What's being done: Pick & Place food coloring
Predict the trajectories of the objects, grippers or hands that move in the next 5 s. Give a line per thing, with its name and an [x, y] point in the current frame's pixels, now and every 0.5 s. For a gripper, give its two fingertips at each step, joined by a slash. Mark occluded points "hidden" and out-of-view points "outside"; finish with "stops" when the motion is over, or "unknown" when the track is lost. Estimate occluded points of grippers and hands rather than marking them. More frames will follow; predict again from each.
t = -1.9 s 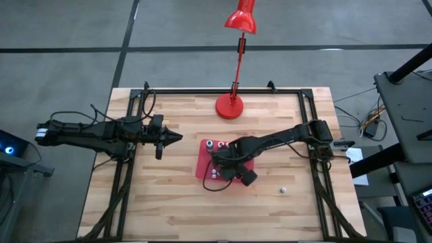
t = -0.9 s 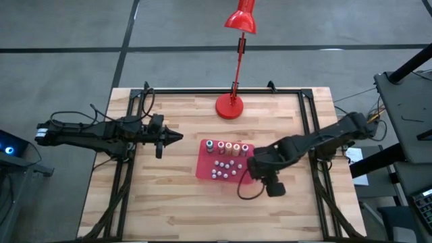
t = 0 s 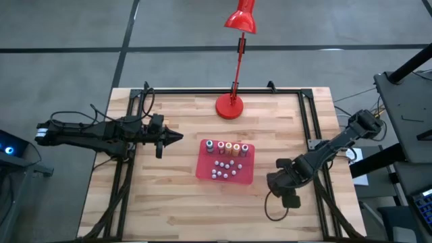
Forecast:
robot's right gripper: [282, 193]/[281, 186] [289, 198]/[287, 189] [288, 196]/[285, 188] [284, 194]/[282, 186] [284, 193]/[282, 186] [284, 193]/[283, 189] [281, 196]/[280, 194] [268, 182]/[268, 179] [259, 171]/[258, 168] [248, 175]/[247, 173] [241, 175]/[241, 172]

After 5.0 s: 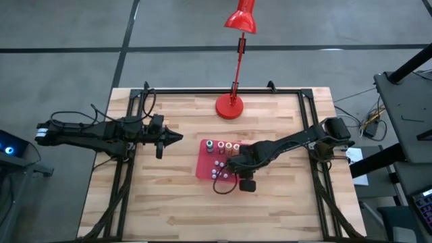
robot's right gripper: [241, 175]/[241, 172] [240, 176]/[240, 173] [240, 175]/[240, 173] [240, 175]/[240, 173] [240, 176]/[240, 172] [240, 176]/[240, 171] [239, 170]/[239, 169] [240, 163]/[240, 163] [250, 155]/[250, 155] [255, 151]/[255, 151] [256, 153]/[256, 153]

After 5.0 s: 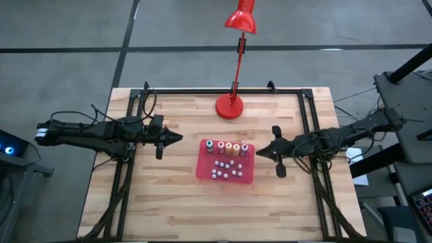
robot's right gripper: [256, 153]/[256, 153] [264, 155]/[264, 155] [270, 154]/[270, 154] [271, 154]/[271, 154] [273, 153]/[273, 153] [274, 153]/[274, 153] [278, 150]/[278, 150] stops

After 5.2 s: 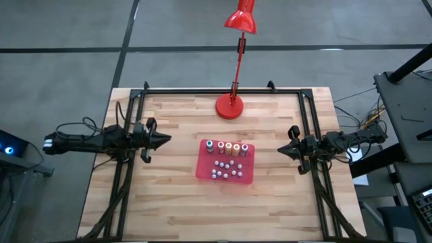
robot's left gripper: [174, 140]/[174, 140] [174, 140]/[174, 140] [172, 139]/[172, 139] [172, 140]/[172, 140] [173, 146]/[173, 146] [173, 151]/[173, 151] stops

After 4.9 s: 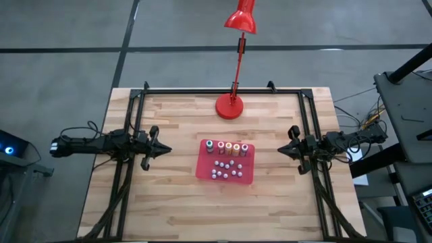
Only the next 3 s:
robot's right gripper: [278, 150]/[278, 150] [276, 143]/[276, 143] stops

